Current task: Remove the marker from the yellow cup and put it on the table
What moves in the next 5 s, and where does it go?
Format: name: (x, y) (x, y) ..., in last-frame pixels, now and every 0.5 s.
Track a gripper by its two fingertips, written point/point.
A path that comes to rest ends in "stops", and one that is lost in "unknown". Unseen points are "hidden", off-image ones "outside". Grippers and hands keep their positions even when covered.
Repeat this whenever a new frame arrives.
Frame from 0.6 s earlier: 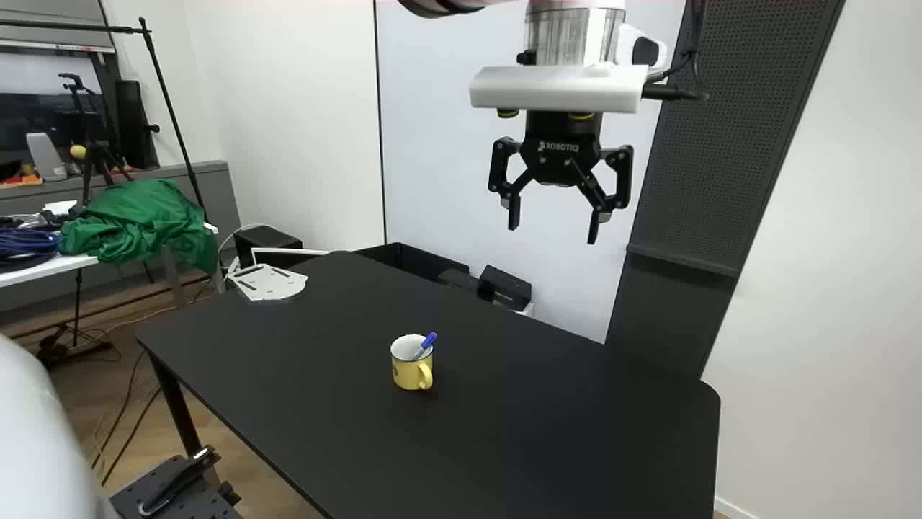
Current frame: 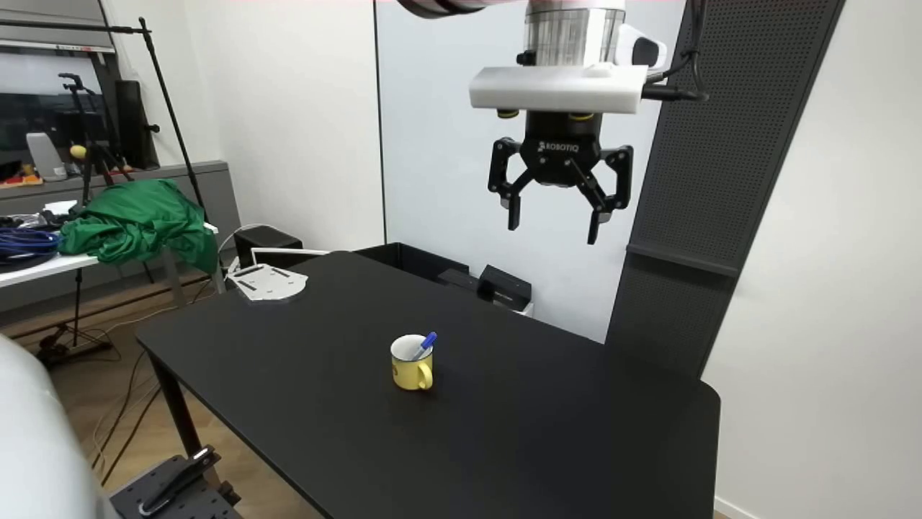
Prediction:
gripper: (589, 239)/(518, 227) (589, 239)/(518, 227) (572, 235)/(511, 230) (490, 257)/(442, 253) (486, 259)/(438, 255) (449, 286)/(405, 282) (449, 289)/(406, 287) (448, 304)/(407, 300) (444, 322)/(404, 317) (446, 328)/(406, 322) (446, 340)/(408, 333)

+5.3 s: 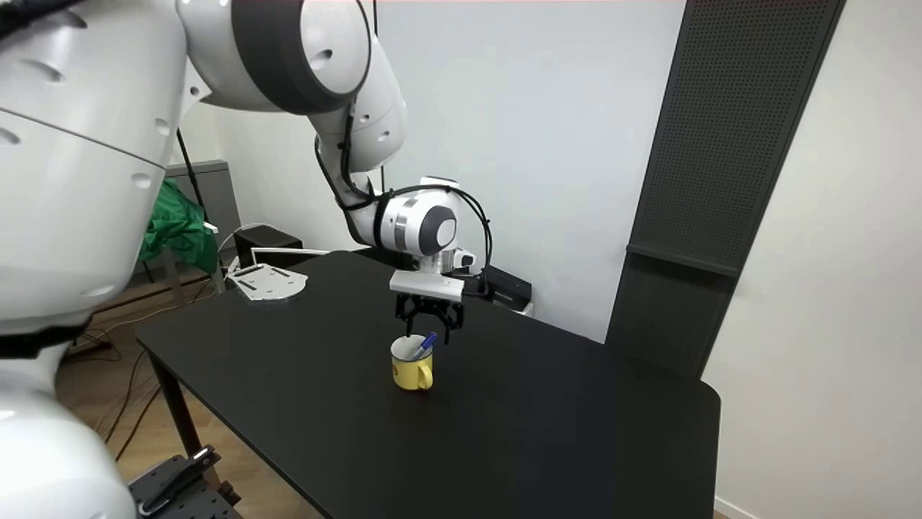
blue-capped marker: (416, 356) (414, 356) (422, 351) (425, 337) (428, 317) (452, 326) (450, 353) (449, 374) (450, 387) stops
gripper: (446, 342)/(410, 335) (434, 340)/(418, 337) (432, 335)/(423, 334) (434, 318)/(425, 317) (438, 297)/(429, 295) (468, 310)/(459, 307) (466, 342)/(458, 338) (465, 363)/(457, 358) (465, 376)/(457, 371) stops

